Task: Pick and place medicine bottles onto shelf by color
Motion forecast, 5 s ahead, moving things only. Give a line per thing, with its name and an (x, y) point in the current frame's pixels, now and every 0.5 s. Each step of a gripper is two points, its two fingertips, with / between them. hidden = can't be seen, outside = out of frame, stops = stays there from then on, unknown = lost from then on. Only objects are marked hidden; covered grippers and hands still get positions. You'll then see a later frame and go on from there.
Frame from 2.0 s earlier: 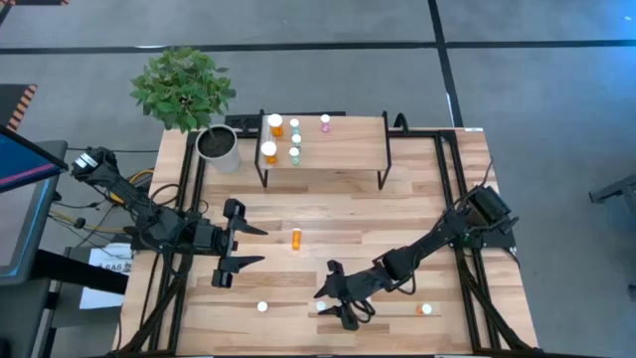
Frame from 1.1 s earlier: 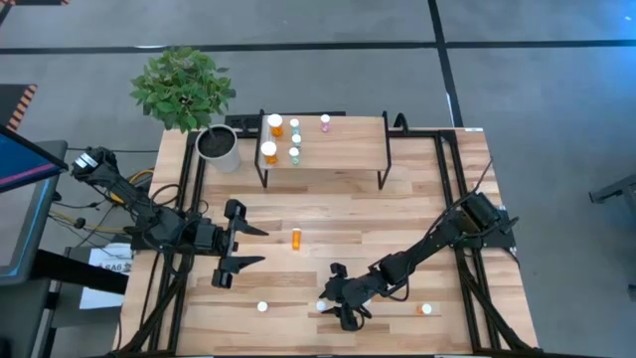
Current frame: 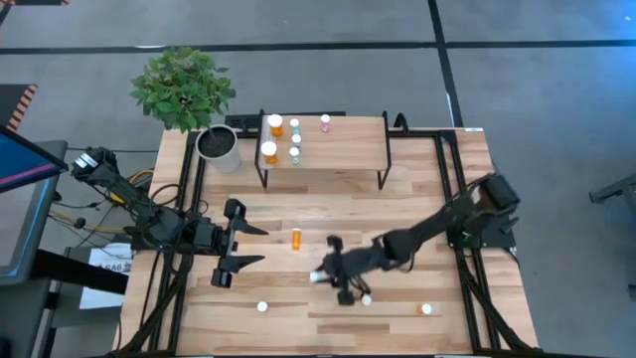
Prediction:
pink medicine bottle: (318, 276) (325, 188) (327, 145) (325, 141) stops
robot's left gripper: (268, 234)/(265, 256) (268, 235)/(265, 257) (269, 233)/(266, 255) (269, 231)/(267, 253) (269, 231)/(267, 253) (269, 231)/(267, 253) (269, 231)/(267, 253) (269, 231)/(267, 253) (284, 253)/(281, 273) (262, 283)/(257, 300) (265, 297)/(260, 317)
robot's right gripper: (314, 283)/(313, 274) (319, 177)/(322, 169) (327, 142)/(332, 136) (318, 144)/(323, 138) (320, 141)/(325, 135) (322, 143)/(327, 136) (321, 144)/(328, 135) (331, 144)/(339, 132) (336, 216)/(339, 201) (343, 226)/(346, 210) (342, 225)/(346, 209)

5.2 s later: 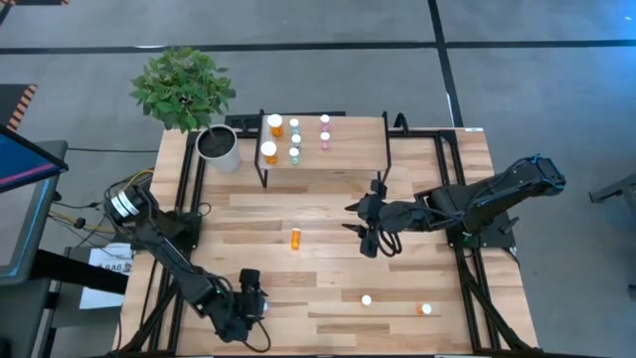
pink medicine bottle: (263, 306) (263, 306) (264, 303) (271, 286) (287, 241) (311, 240) (321, 242) stops
robot's left gripper: (268, 296)/(264, 316) (266, 297)/(264, 311) (267, 300)/(267, 306) (276, 285)/(275, 291) (289, 234)/(289, 240) (318, 240)/(318, 245) (324, 246)/(324, 251) (324, 246)/(323, 251) (323, 247)/(323, 252) (324, 247)/(323, 252) (324, 241)/(323, 251)
robot's right gripper: (342, 225)/(346, 209) (342, 225)/(346, 210) (342, 225)/(346, 210) (333, 230)/(336, 214) (320, 230)/(324, 214) (334, 228)/(335, 213) (333, 241)/(333, 223) (319, 251)/(321, 227) (317, 247)/(320, 229) (318, 247)/(319, 236) (318, 244)/(319, 236)

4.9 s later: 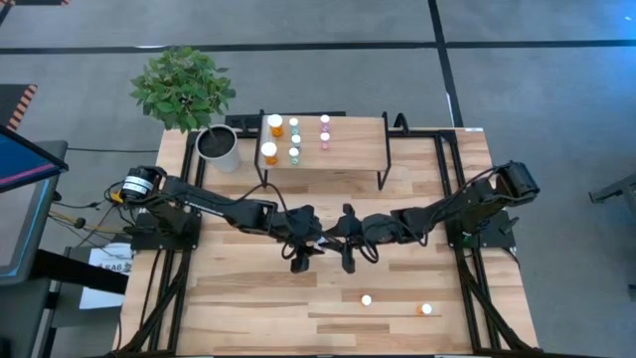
pink medicine bottle: (323, 242) (324, 231) (323, 206) (322, 180) (321, 155) stops
robot's left gripper: (324, 244)/(324, 252) (306, 225)/(307, 239) (280, 204)/(282, 219) (274, 202)/(275, 217) stops
robot's right gripper: (318, 245)/(319, 237) (319, 236)/(320, 227) (321, 181)/(324, 174) (324, 153)/(329, 147) (314, 155)/(319, 149) (315, 154)/(321, 148) (318, 154)/(324, 147) (319, 156)/(326, 148) (320, 157)/(329, 146) (350, 206)/(357, 194) (396, 280)/(401, 265)

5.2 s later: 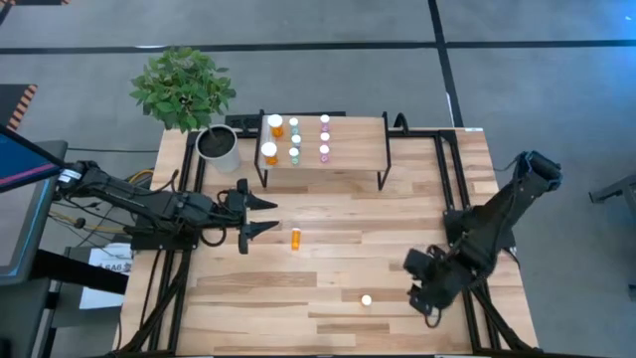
small orange medicine bottle: hidden hidden hidden (423, 309) (410, 292) (368, 214) (352, 141) (350, 125) hidden hidden (351, 125)
robot's right gripper: (408, 295)/(414, 280) (424, 317)/(431, 302) (425, 318)/(432, 304) (425, 314)/(429, 307) (412, 298)/(415, 290) (370, 217)/(374, 209) (350, 146)/(356, 141) (354, 130)/(360, 125) (357, 126)/(364, 122) (358, 129)/(365, 124) (357, 133)/(364, 128)

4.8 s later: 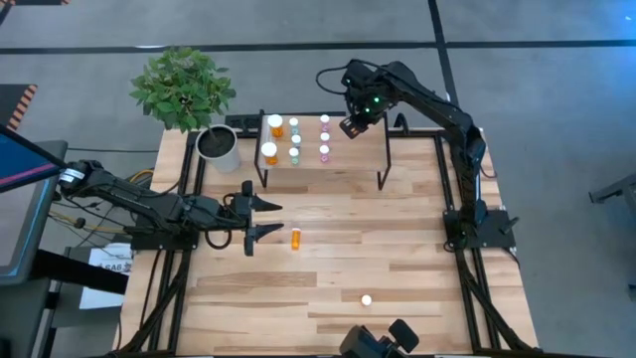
robot's right gripper: (357, 132)/(364, 127) (356, 132)/(362, 127) (354, 132)/(361, 127) (355, 133)/(362, 129) (352, 139)/(359, 134) (352, 135)/(358, 131) (348, 130)/(355, 126) (348, 129)/(355, 125) (345, 122)/(352, 117) (343, 142)/(349, 134) (342, 179)/(346, 169)

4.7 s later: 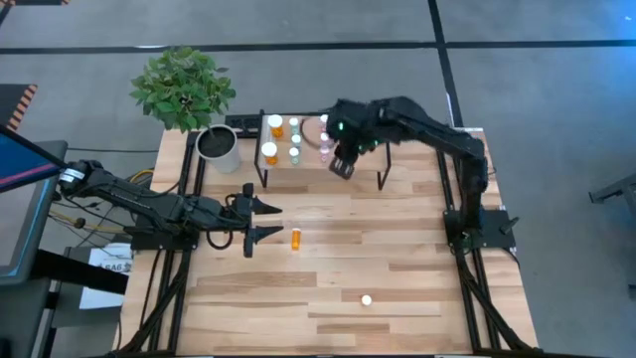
robot's right gripper: (338, 154)/(343, 145) (351, 203)/(354, 192) (364, 276)/(366, 267) (362, 293)/(364, 282) (364, 296)/(366, 287) (364, 293)/(365, 289) (367, 309)/(372, 290) (364, 309)/(368, 289) (366, 310)/(370, 290) (364, 309)/(368, 294) (364, 305)/(366, 297)

